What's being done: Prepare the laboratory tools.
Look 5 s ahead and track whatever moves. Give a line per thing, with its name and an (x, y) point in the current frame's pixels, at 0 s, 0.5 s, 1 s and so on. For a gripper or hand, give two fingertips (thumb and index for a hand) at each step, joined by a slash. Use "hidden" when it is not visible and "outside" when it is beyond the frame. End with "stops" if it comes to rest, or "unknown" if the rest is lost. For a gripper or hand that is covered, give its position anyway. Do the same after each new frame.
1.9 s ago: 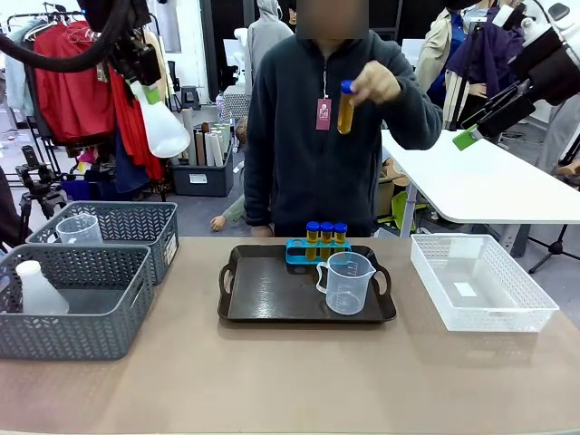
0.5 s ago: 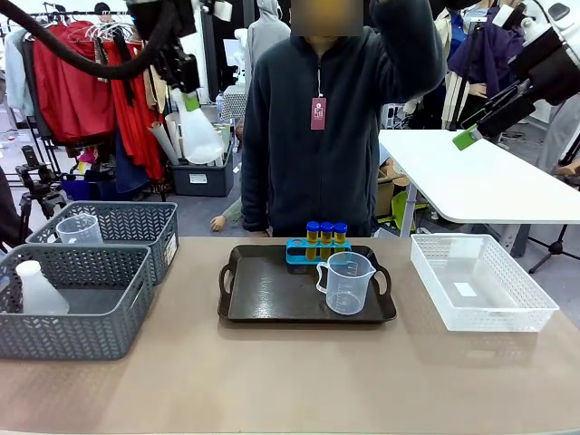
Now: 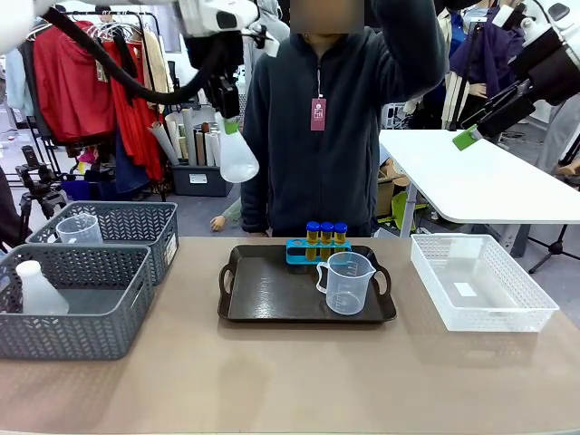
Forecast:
translucent white conical flask: (236, 151) (254, 174) (259, 189) (264, 202) (260, 199) (243, 187) (235, 184) (237, 186) (237, 186) (245, 196) (270, 217)
blue-capped test tube of amber liquid: hidden (324, 33) (307, 123) (295, 201) (296, 226) (297, 241) stops
hand on the right: outside (327, 5)/(331, 14) (311, 102)/(311, 108) (297, 182)/(296, 188) (296, 205)/(297, 213) (305, 215)/(309, 223) (350, 202)/(360, 212) (384, 236)/(387, 246) (382, 236)/(385, 246) (375, 229)/(374, 238) outside
hand on the left: (266, 244)/(261, 254) (267, 244)/(262, 254) (268, 243)/(263, 253) (269, 242)/(264, 252) (269, 240)/(264, 250) (271, 237)/(266, 247) (277, 237)/(273, 248) (283, 237)/(279, 248) (281, 236)/(276, 247) outside outside
robot's left gripper: (231, 133)/(225, 125) (250, 158)/(245, 151) (259, 178)/(255, 170) (261, 187)/(258, 179) (259, 186)/(255, 178) (240, 171)/(236, 164) (232, 167)/(227, 160) (233, 170)/(228, 163) (233, 170)/(228, 163) (240, 179)/(237, 172) (271, 201)/(271, 193)

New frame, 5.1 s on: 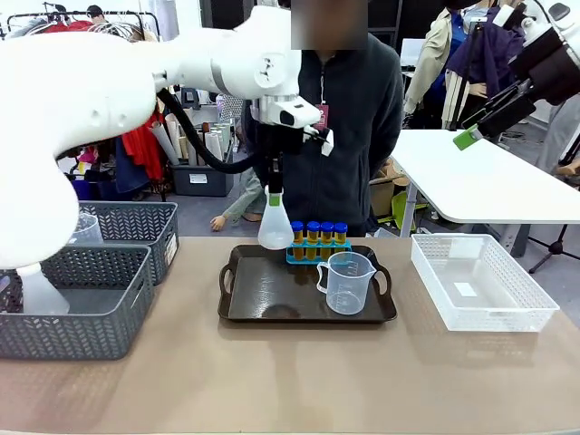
translucent white conical flask: (275, 222) (282, 240) (280, 255) (277, 265) (278, 271) stops
robot's left gripper: (275, 207)/(275, 198) (283, 225)/(283, 217) (281, 243)/(282, 234) (276, 252)/(277, 243) (279, 256)/(280, 248) (279, 257)/(280, 243) (278, 255)/(279, 237) (277, 252)/(278, 234) (277, 250)/(278, 232) (263, 204)/(262, 190) (247, 167)/(245, 152)

